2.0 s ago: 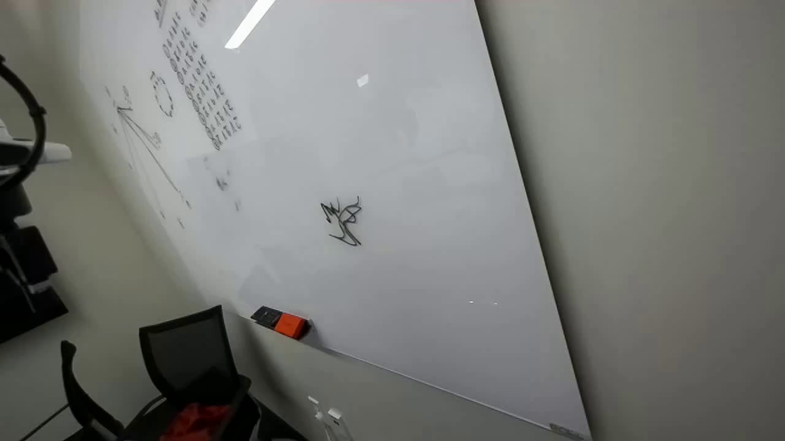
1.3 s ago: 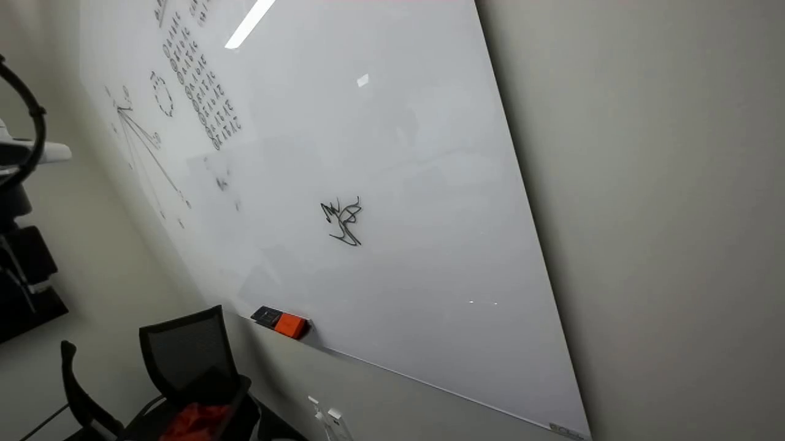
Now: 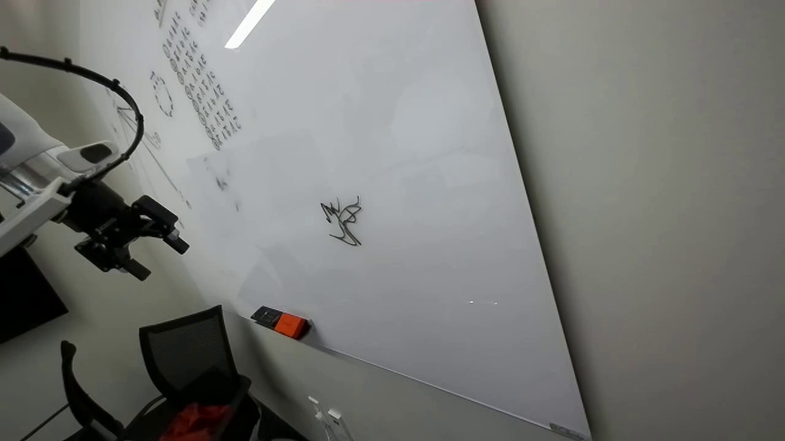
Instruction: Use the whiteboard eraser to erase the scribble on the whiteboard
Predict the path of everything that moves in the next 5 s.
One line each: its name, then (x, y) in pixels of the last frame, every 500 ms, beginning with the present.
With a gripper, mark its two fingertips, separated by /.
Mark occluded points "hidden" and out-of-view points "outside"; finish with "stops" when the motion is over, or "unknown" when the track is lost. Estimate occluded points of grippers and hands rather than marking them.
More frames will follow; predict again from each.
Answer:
gripper: (186, 250)/(150, 274) (222, 262)/(192, 297) (252, 282)/(233, 320) (263, 284)/(247, 322) (270, 297)/(253, 333) (278, 305)/(261, 339) (282, 306)/(265, 337) (286, 308)/(271, 334) stops

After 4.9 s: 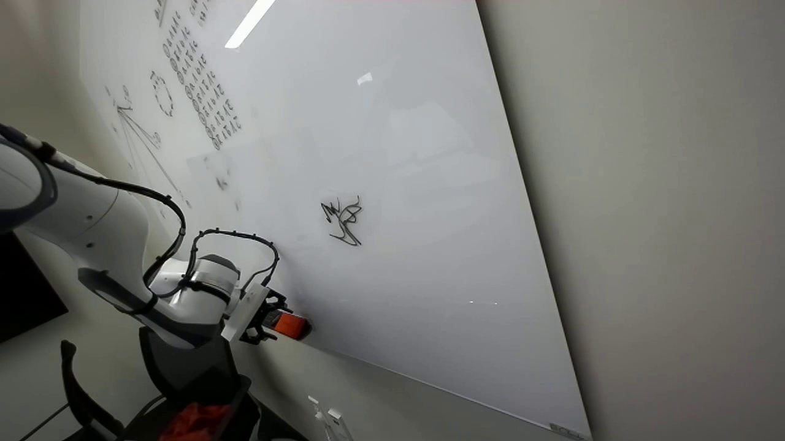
orange whiteboard eraser: (292, 326) (292, 326) (292, 326) (292, 326) (292, 326) (291, 326) (282, 329) (273, 322) (266, 308) (259, 293) (273, 263)
gripper: (290, 312)/(276, 336) (292, 311)/(278, 336) (294, 311)/(282, 334) (296, 312)/(284, 334) (294, 315)/(285, 333) (293, 315)/(284, 332) (287, 317)/(279, 335) (267, 322)/(260, 343) (254, 300)/(252, 323) (254, 278)/(255, 300) (260, 266)/(263, 288)

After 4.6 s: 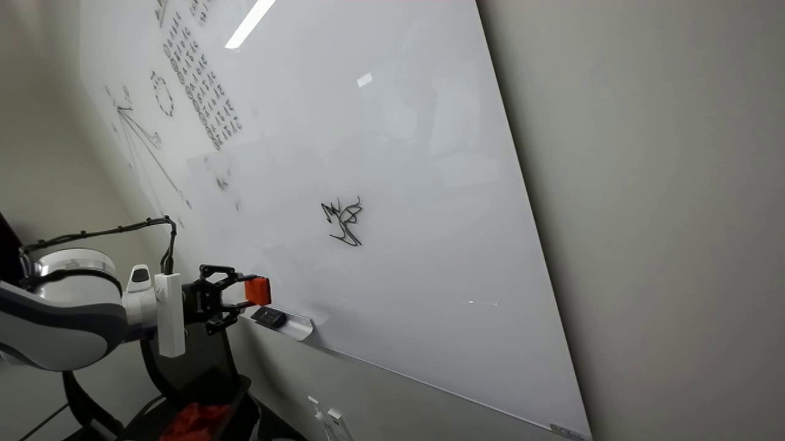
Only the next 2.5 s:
orange whiteboard eraser: (258, 290) (276, 257) (295, 223) (309, 199) (310, 202) (318, 207)
gripper: (254, 279)/(255, 302) (264, 254)/(269, 276) (289, 205)/(298, 229) (301, 190)/(309, 215) (303, 193)/(310, 218) (312, 197)/(319, 222)

